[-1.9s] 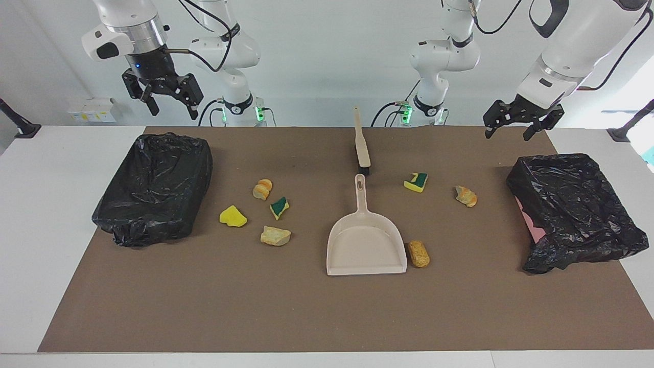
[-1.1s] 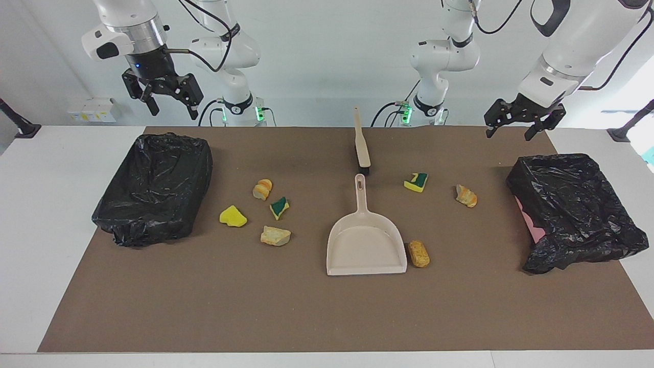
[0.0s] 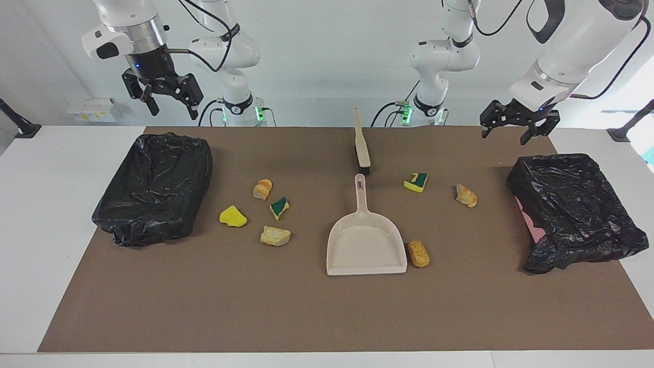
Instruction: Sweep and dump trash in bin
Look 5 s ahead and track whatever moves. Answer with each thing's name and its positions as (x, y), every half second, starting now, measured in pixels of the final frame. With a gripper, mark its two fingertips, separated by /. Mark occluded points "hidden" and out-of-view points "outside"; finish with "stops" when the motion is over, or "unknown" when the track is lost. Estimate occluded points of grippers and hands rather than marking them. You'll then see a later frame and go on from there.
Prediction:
beige hand brush: (362, 145) (362, 145) (362, 145) (362, 145) (362, 145) (362, 145) (362, 145) hidden (378, 147) (401, 156) (427, 165)
robot's left gripper: (471, 138)/(506, 145) (435, 140)/(466, 149) (404, 134)/(434, 142) (372, 133)/(399, 137) (351, 129)/(375, 132) (347, 127)/(370, 129) (351, 128)/(362, 128) (355, 130)/(361, 130) (370, 133)/(376, 132) (396, 141)/(403, 140) (425, 145)/(432, 144)
robot's right gripper: (158, 114)/(194, 118) (158, 114)/(194, 118) (158, 114)/(194, 118) (158, 113)/(194, 117) (172, 121)/(208, 125) (240, 140)/(275, 140) (312, 180)/(342, 178) (344, 194)/(372, 191) (350, 196)/(376, 193) (354, 201)/(364, 200) (348, 203)/(358, 202)

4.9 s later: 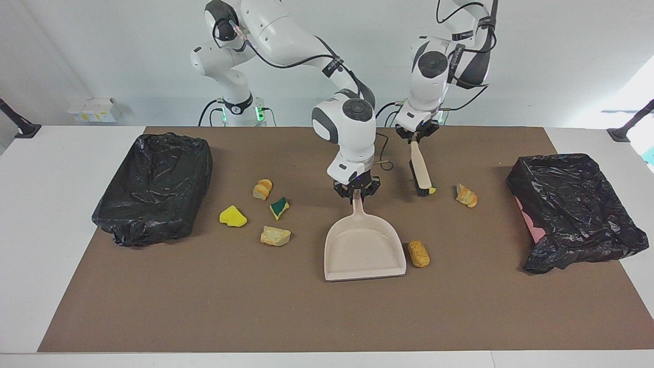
beige dustpan: (364, 243) (362, 246) (360, 240) (353, 231) (345, 223) stops
beige hand brush: (419, 164) (464, 171) (476, 172) (463, 177) (425, 187) (411, 186) (411, 173) (401, 159) (391, 169) (385, 194) (405, 201)
green and yellow sponge: (425, 185) (422, 188) (421, 188) (418, 187) (404, 186) (390, 186) (392, 185) (392, 185) (390, 191) (382, 216) (382, 216)
croissant piece: (466, 196) (466, 196) (466, 196) (452, 200) (418, 207) (399, 209) (401, 210) (401, 210) (401, 213) (403, 230) (401, 230)
robot's left gripper: (421, 144)/(428, 143) (459, 154)/(465, 152) (466, 154)/(473, 152) (445, 165)/(452, 164) (404, 168)/(411, 168) (399, 169)/(406, 168) (391, 153)/(397, 150) (377, 148)/(380, 144) (369, 172)/(372, 168) (362, 183)/(367, 179) (388, 182)/(394, 179)
robot's right gripper: (350, 203)/(359, 202) (335, 207)/(343, 203) (316, 217)/(321, 210) (305, 224)/(305, 215) stops

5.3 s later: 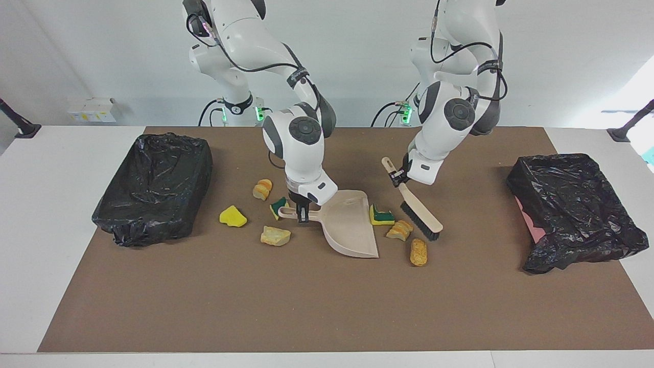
beige dustpan: (344, 222) (344, 222) (344, 222) (344, 222) (343, 221) (343, 221) (334, 223) (300, 219) (242, 196) (167, 166) (132, 158)
beige hand brush: (416, 204) (435, 216) (438, 224) (411, 214) (372, 199) (361, 195) (385, 190) (384, 171) (371, 158) (364, 158) (360, 157)
green and yellow sponge: (381, 216) (381, 216) (381, 216) (367, 213) (340, 209) (334, 208) (328, 211) (298, 206) (243, 183) (171, 154) (139, 147)
croissant piece: (400, 230) (400, 230) (400, 230) (384, 225) (355, 215) (347, 213) (346, 217) (317, 214) (261, 192) (191, 164) (170, 166)
brown bread roll: (418, 251) (418, 251) (418, 251) (392, 244) (345, 231) (339, 231) (330, 234) (294, 230) (232, 207) (156, 175) (128, 167)
robot's left gripper: (409, 190)/(415, 187) (431, 201)/(438, 201) (431, 201)/(439, 201) (409, 194)/(417, 196) (371, 177)/(378, 178) (362, 176)/(370, 176) (377, 166)/(384, 165) (371, 145)/(378, 144) (354, 137)/(361, 136) (353, 140)/(361, 139) (348, 155)/(372, 151)
robot's right gripper: (302, 224)/(301, 215) (302, 223)/(301, 215) (301, 223)/(301, 215) (301, 223)/(301, 215) (301, 223)/(301, 215) (301, 223)/(301, 215) (299, 223)/(299, 215) (248, 215)/(250, 206) (186, 184)/(190, 175) (110, 152)/(115, 144) (67, 145)/(70, 136)

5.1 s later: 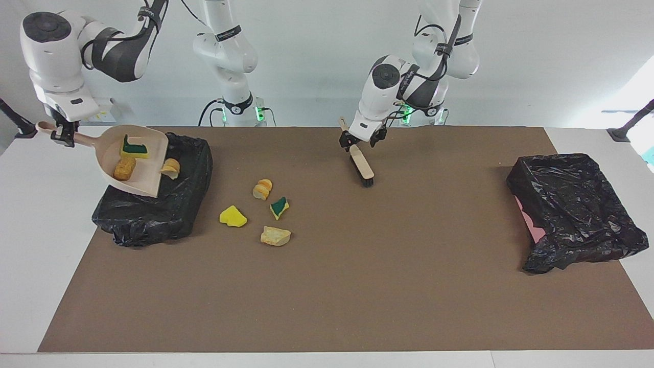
beige dustpan: (126, 157) (130, 158) (109, 134) (140, 136) (214, 191) (276, 217) (359, 246) (376, 243) stops
green and yellow sponge: (134, 147) (141, 151) (137, 149) (163, 174) stops
croissant piece: (170, 169) (185, 172) stops
brown bread roll: (125, 168) (165, 188) (178, 189) stops
robot's left gripper: (350, 163)/(375, 158) (360, 175)/(386, 172) (402, 180)/(430, 179) (456, 182)/(486, 183) (485, 173)/(516, 176) (499, 153)/(534, 154) (505, 136)/(540, 137) stops
robot's right gripper: (66, 144)/(69, 135) (84, 122)/(87, 113) (72, 95)/(76, 87) (106, 95)/(112, 88) (175, 147)/(184, 142) (287, 180)/(297, 178) (351, 205)/(361, 204) (363, 199)/(378, 198) (354, 171)/(381, 169) (348, 140)/(373, 137) (336, 123)/(359, 119)

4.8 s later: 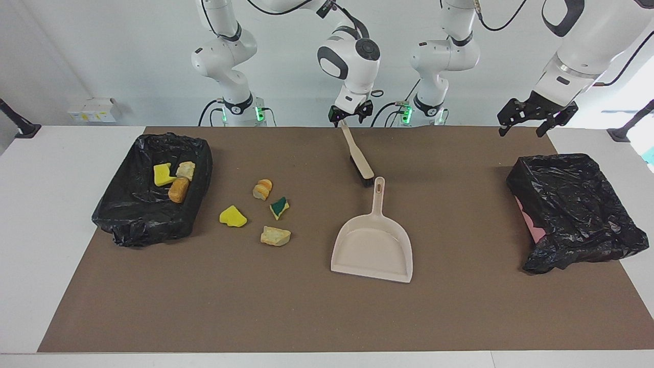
beige dustpan: (373, 243) (373, 243) (373, 243) (373, 243) (373, 243) (373, 243) (373, 243) (374, 243) (376, 242) (391, 231) (391, 215)
beige hand brush: (359, 157) (359, 157) (361, 155) (338, 141) (288, 146) (242, 166) (222, 182) (234, 194) (270, 201) (284, 204) (278, 211)
yellow sponge piece: (233, 216) (233, 216) (233, 216) (233, 216) (233, 216) (233, 216) (233, 216) (246, 217) (284, 222) (301, 222) (298, 225)
pale bread chunk: (275, 236) (275, 236) (275, 236) (275, 236) (275, 236) (275, 236) (275, 236) (281, 238) (299, 244) (308, 245) (309, 245)
small green sponge wedge: (279, 208) (279, 208) (279, 208) (279, 208) (279, 208) (279, 208) (279, 208) (281, 208) (286, 208) (296, 208) (293, 208)
robot's left gripper: (504, 133)/(539, 133) (504, 133)/(539, 133) (498, 135)/(534, 136) (474, 151)/(510, 155) (419, 173)/(452, 180) (373, 197)/(403, 202) (369, 198)/(396, 203) (375, 200)/(386, 202) (386, 194)/(395, 196) (424, 181)/(433, 186) (428, 182)/(434, 190)
robot's right gripper: (337, 126)/(360, 122) (336, 128)/(355, 124) (346, 131)/(352, 129) (335, 116)/(342, 115) (296, 117)/(302, 120) (253, 136)/(260, 139) (229, 156)/(236, 159) (245, 166)/(252, 168) (274, 167)/(282, 167) (277, 170)/(284, 169) (266, 175)/(274, 174)

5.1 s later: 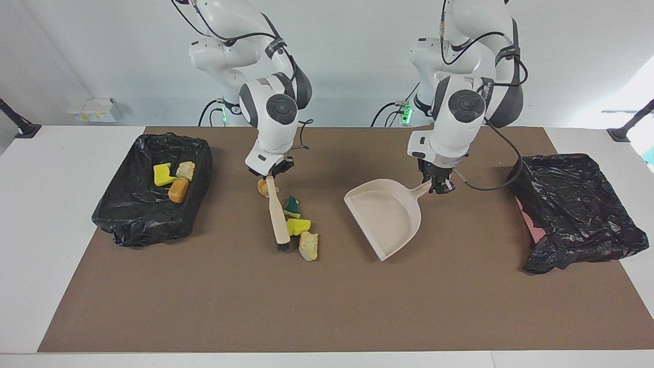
beige dustpan: (390, 213) (378, 215) (371, 216) (370, 216) (362, 211) (351, 202) (340, 192) (339, 191) (351, 200) (356, 205) (409, 206)
beige hand brush: (277, 213) (275, 225) (334, 203) (345, 196) (265, 178) (268, 180) (282, 183) (315, 169) (312, 167) (311, 164) (331, 137)
yellow sponge piece: (297, 226) (292, 229) (348, 204) (360, 199) (352, 196) (342, 188) (333, 179) (340, 180) (347, 188) (350, 192) (400, 189)
pale bread chunk: (309, 245) (307, 245) (361, 218) (372, 213) (363, 210) (353, 201) (342, 192) (347, 194) (358, 202) (362, 205) (415, 206)
small green sponge wedge: (292, 208) (292, 208) (292, 208) (292, 208) (292, 208) (295, 207) (298, 206) (332, 195) (339, 207) (342, 211) (394, 212)
small striped bread piece: (268, 188) (268, 188) (268, 188) (268, 188) (268, 188) (276, 188) (288, 189) (326, 181) (329, 187) (330, 191) (376, 186)
robot's left gripper: (427, 184)/(432, 191) (410, 193)/(415, 201) (408, 193)/(412, 200) (407, 194)/(411, 202) (398, 191)/(401, 199) (383, 181)/(385, 189) (378, 176)/(380, 183) (379, 178)/(381, 185) (389, 183)/(392, 190) (406, 190)/(410, 198) (459, 188)/(464, 197)
robot's right gripper: (265, 177)/(273, 176) (272, 195)/(280, 194) (319, 174)/(326, 172) (300, 152)/(308, 151) (274, 143)/(281, 146) (267, 141)/(274, 144) (275, 152)/(282, 152) (301, 140)/(308, 138) (296, 135)/(303, 133) (302, 127)/(309, 126) (325, 106)/(332, 105)

